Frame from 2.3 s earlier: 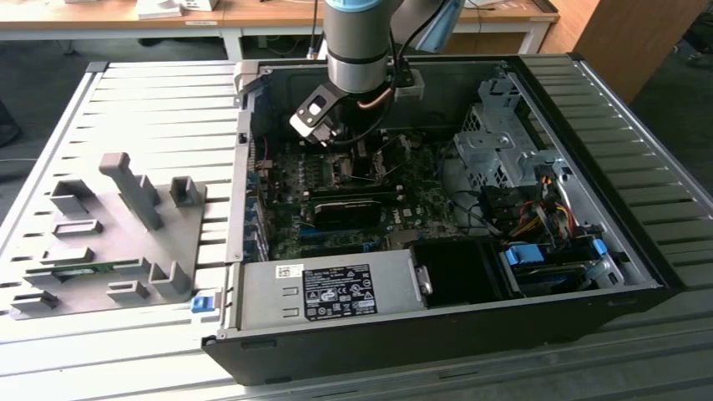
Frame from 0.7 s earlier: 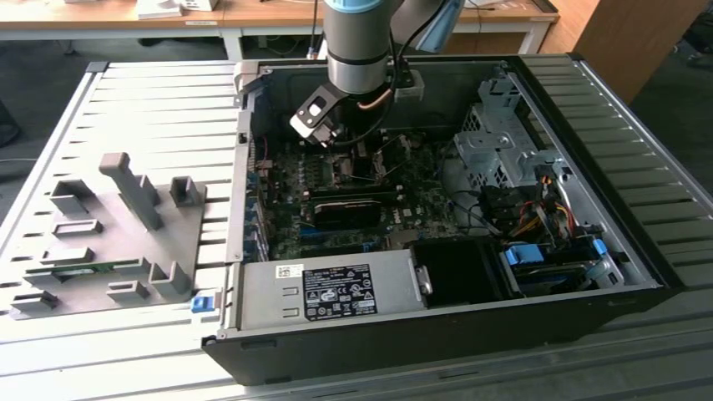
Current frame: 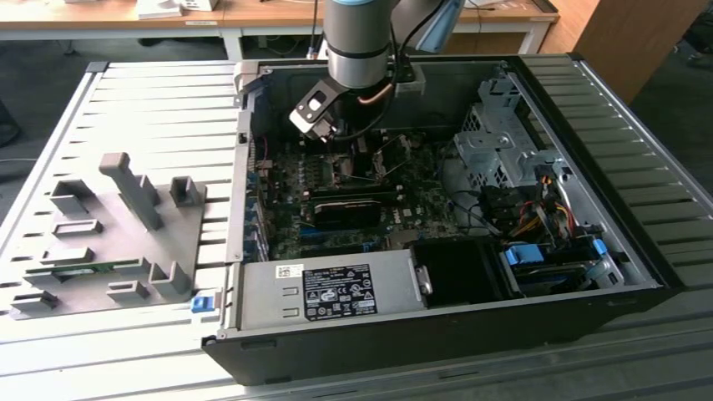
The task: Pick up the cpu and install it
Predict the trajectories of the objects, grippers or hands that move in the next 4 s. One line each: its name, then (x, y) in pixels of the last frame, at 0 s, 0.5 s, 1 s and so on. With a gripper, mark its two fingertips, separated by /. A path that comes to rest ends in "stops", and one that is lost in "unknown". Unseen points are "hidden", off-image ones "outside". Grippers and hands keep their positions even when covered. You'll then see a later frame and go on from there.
gripper: (361, 183)/(357, 160) (360, 178)/(357, 161) (360, 173)/(358, 164) (359, 168)/(358, 168) stops

